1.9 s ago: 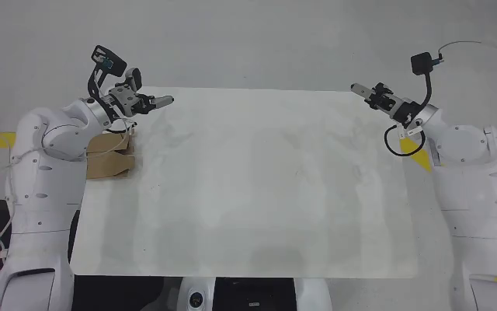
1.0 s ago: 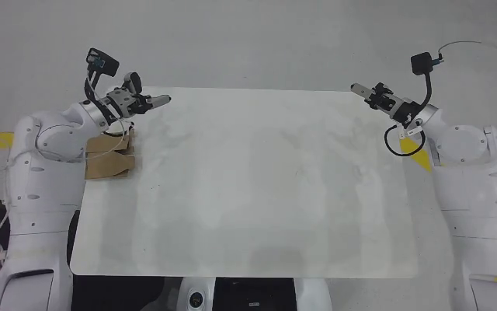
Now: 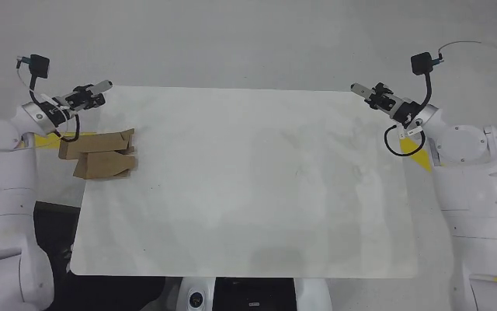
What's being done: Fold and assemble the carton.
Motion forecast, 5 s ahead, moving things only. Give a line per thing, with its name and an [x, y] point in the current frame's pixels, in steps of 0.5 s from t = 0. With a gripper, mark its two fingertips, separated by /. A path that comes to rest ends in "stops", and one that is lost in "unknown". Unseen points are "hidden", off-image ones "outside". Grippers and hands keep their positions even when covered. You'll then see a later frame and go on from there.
brown cardboard carton: [101, 154] [101, 154] [101, 154] [101, 154] [102, 151] [107, 135] [111, 118] [129, 86] [164, 70] [201, 78] [222, 95]
robot's left gripper: [100, 94]/[108, 83] [60, 103]/[65, 82] [36, 125]/[46, 100] [39, 144]/[58, 118] [52, 156]/[75, 134] [70, 137]/[72, 135] [64, 95]/[64, 95] [76, 51]/[76, 51] [123, 30]/[123, 30] [169, 40]/[169, 40] [192, 56]/[192, 56]
robot's right gripper: [352, 87]/[369, 89] [352, 87]/[369, 89] [352, 87]/[369, 89] [352, 87]/[369, 89] [352, 87]/[369, 89] [352, 87]/[369, 89] [352, 87]/[369, 89] [352, 87]/[369, 89] [352, 87]/[369, 89] [352, 87]/[369, 89] [331, 104]/[342, 103]

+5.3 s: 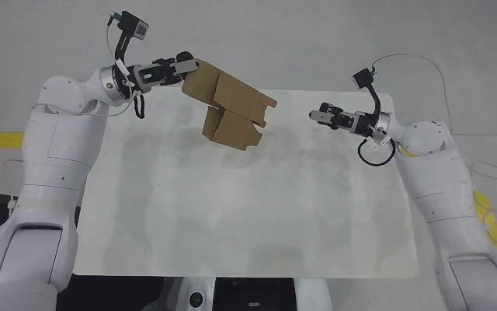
brown cardboard carton: [231, 104] [236, 120] [233, 123] [232, 123] [231, 122] [232, 118] [246, 100] [249, 92] [248, 91] stops
robot's left gripper: [198, 64]/[198, 64] [204, 75]/[204, 75] [206, 81]/[206, 81] [202, 76]/[202, 76] [203, 79]/[203, 79] [194, 71]/[184, 66] [195, 88]/[188, 92] [212, 110]/[213, 124] [221, 112]/[229, 127] [224, 108]/[233, 114] [230, 109]/[230, 109]
robot's right gripper: [311, 115]/[315, 112] [288, 119]/[286, 114] [267, 126]/[264, 121] [273, 125]/[269, 121] [258, 131]/[258, 131] [262, 127]/[262, 126] [277, 107]/[277, 107] [274, 103]/[274, 104] [271, 103]/[271, 104] [271, 106]/[271, 106] [273, 102]/[272, 107]

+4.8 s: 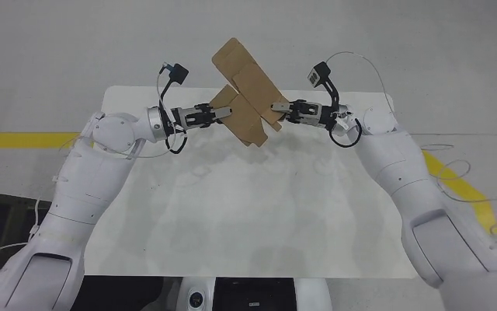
brown cardboard carton: [247, 93] [240, 92] [238, 122] [251, 151] [255, 158] [258, 152] [264, 134] [261, 119] [255, 112] stops
robot's left gripper: [230, 110]/[231, 110] [221, 107]/[221, 107] [218, 129]/[218, 129] [232, 157]/[232, 157] [235, 161]/[235, 161] [234, 160]/[234, 160] [218, 127]/[212, 127] [219, 127]/[217, 127] [221, 125]/[226, 127] [230, 126]/[231, 125] [228, 128]/[229, 128]
robot's right gripper: [271, 106]/[271, 107] [289, 93]/[282, 105] [294, 115]/[289, 122] [281, 132]/[279, 130] [272, 137]/[270, 135] [267, 140]/[267, 140] [282, 119]/[282, 120] [275, 102]/[275, 102] [273, 96]/[272, 97] [272, 97]/[272, 97] [285, 92]/[280, 101]

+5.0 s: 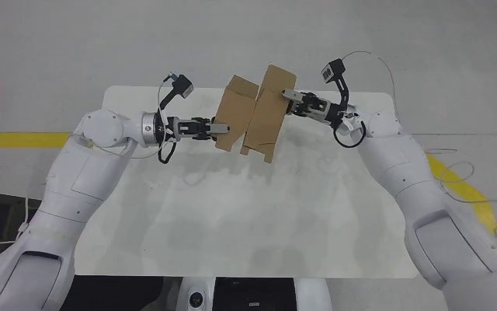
brown cardboard carton: [255, 114] [247, 132] [248, 153] [256, 167] [262, 176] [263, 177] [262, 177] [261, 175] [260, 174] [259, 173] [259, 165]
robot's left gripper: [228, 128]/[229, 128] [218, 140]/[218, 140] [220, 156]/[220, 156] [223, 165]/[224, 165] [231, 175]/[231, 175] [232, 176]/[232, 176] [232, 178]/[232, 178] [231, 176]/[232, 176] [231, 174]/[231, 174] [230, 173]/[230, 173] [224, 155]/[228, 153]
robot's right gripper: [285, 92]/[280, 101] [298, 106]/[292, 113] [304, 121]/[295, 127] [302, 128]/[294, 134] [302, 128]/[294, 134] [302, 137]/[294, 143] [298, 148]/[289, 154] [296, 154]/[288, 158] [289, 160]/[284, 162] [282, 162]/[282, 162] [284, 158]/[284, 158]

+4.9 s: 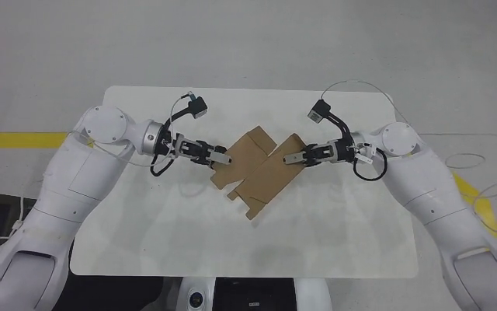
brown cardboard carton: [259, 169] [259, 149] [256, 142] [256, 136] [257, 131] [254, 131] [251, 131] [252, 131] [253, 131] [247, 133] [243, 147]
robot's left gripper: [226, 160]/[230, 160] [220, 143]/[227, 129] [222, 141]/[225, 117] [219, 136]/[219, 108] [215, 133]/[212, 104] [216, 124]/[215, 93] [218, 120]/[218, 93] [222, 121]/[226, 111] [225, 118]/[225, 117] [224, 115]/[224, 115] [231, 135]/[231, 135]
robot's right gripper: [283, 160]/[283, 160] [285, 143]/[284, 143] [282, 136]/[282, 136] [277, 136]/[277, 137] [279, 131]/[280, 131] [274, 132]/[274, 133] [273, 132]/[273, 132] [274, 131]/[274, 131] [274, 131]/[275, 131] [296, 117]/[299, 126] [298, 139]/[285, 137]

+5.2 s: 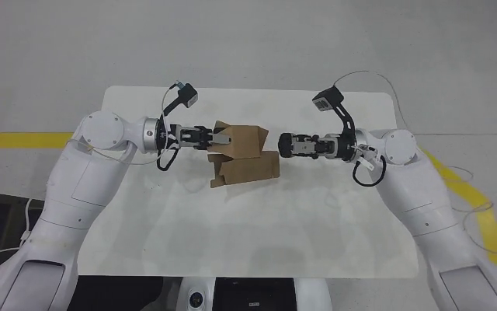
brown cardboard carton: [243, 155] [246, 159] [248, 157] [250, 155] [251, 153] [252, 150] [252, 148] [250, 148] [248, 151] [250, 150] [242, 164]
robot's left gripper: [231, 140]/[231, 140] [233, 145]/[233, 145] [232, 144]/[232, 144] [233, 146]/[233, 146] [233, 145]/[233, 145] [231, 146]/[232, 144] [226, 148]/[219, 135] [231, 145]/[224, 128] [234, 144]/[231, 132] [222, 132]/[220, 118] [222, 130]/[221, 116]
robot's right gripper: [295, 148]/[276, 145] [285, 150]/[266, 150] [275, 149]/[257, 152] [270, 144]/[256, 147] [256, 146]/[250, 148] [250, 148]/[250, 149] [251, 141]/[251, 141] [244, 144]/[244, 144] [241, 147]/[241, 147] [247, 143]/[247, 143] [235, 162]/[235, 162]

